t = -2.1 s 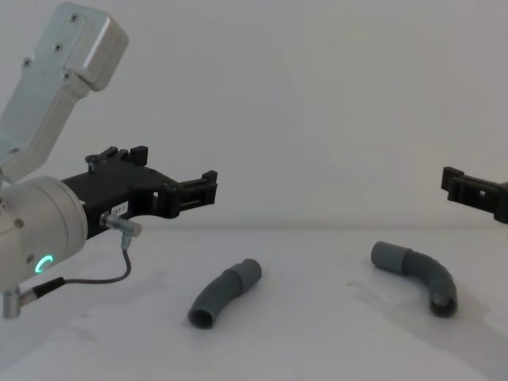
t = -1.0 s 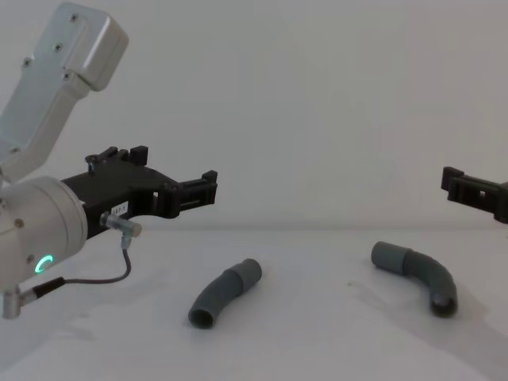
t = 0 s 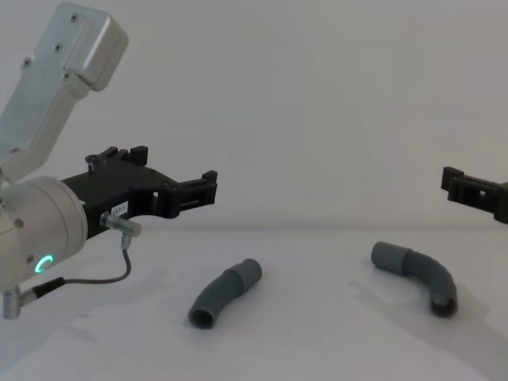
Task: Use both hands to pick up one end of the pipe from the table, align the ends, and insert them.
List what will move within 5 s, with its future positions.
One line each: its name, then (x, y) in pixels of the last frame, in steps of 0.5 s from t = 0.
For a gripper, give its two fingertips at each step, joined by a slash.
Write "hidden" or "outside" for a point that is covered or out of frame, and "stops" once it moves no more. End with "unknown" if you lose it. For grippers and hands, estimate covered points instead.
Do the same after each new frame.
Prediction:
robot's left gripper: (146, 152)/(212, 179) (147, 151)/(212, 178) (165, 160)/(229, 182) (197, 188)/(260, 207) (192, 220)/(254, 242) (198, 235)/(259, 257) (221, 246)/(281, 268) (220, 260)/(280, 283) (218, 269)/(279, 292) (211, 275)/(271, 299) (218, 280)/(261, 297)
robot's right gripper: (445, 173)/outside (441, 174)/outside (411, 191)/(477, 174) (394, 207)/(457, 190) (382, 215)/(443, 198) (372, 224)/(431, 207) (373, 252)/(430, 235) (383, 266)/(439, 250) (389, 268)/(446, 253) (392, 270)/(448, 255) (402, 268)/(438, 258)

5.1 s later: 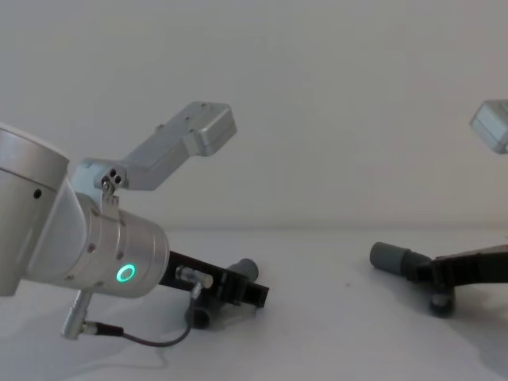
gray hose with white connector: (223, 290) (224, 290) (225, 291) (226, 291) (226, 286) (227, 269) (233, 232) (246, 200) (260, 171) (270, 155) (274, 152)
gray hose with open socket: (421, 271) (425, 271) (427, 271) (427, 271) (428, 268) (432, 254) (446, 221) (464, 198) (477, 184) (480, 182) (477, 177)
robot's left gripper: (219, 280)/(259, 297) (220, 282)/(255, 296) (222, 284)/(251, 295) (225, 285)/(248, 294) (225, 285)/(247, 294) (228, 261)/(249, 272) (236, 219)/(255, 234) (247, 184)/(262, 205) (260, 156)/(271, 183) (273, 137)/(279, 169) (278, 135)/(282, 168)
robot's right gripper: (406, 267)/(434, 259) (417, 265)/(428, 262) (417, 265)/(427, 262) (417, 265)/(427, 262) (417, 265)/(427, 262) (423, 245)/(432, 242) (435, 211)/(444, 206) (458, 188)/(466, 180) (476, 185)/(483, 175) (480, 186)/(487, 175) (479, 181)/(485, 169)

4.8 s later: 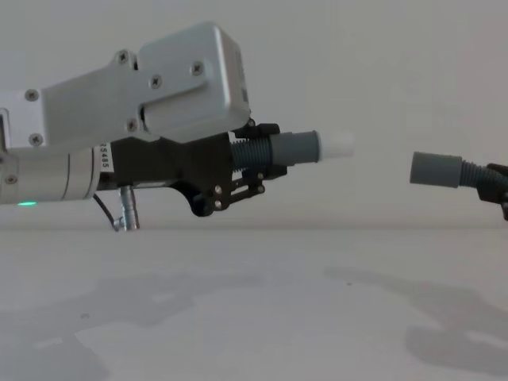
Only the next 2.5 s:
gray hose with open socket: (479, 181) (474, 170) (469, 160) (451, 158) (437, 159) (433, 160)
robot's right gripper: (478, 184)/(485, 172) (483, 177)/(489, 163) (469, 160)/(475, 147) (447, 157)/(453, 144) (433, 158)/(438, 145) (430, 159)/(435, 146)

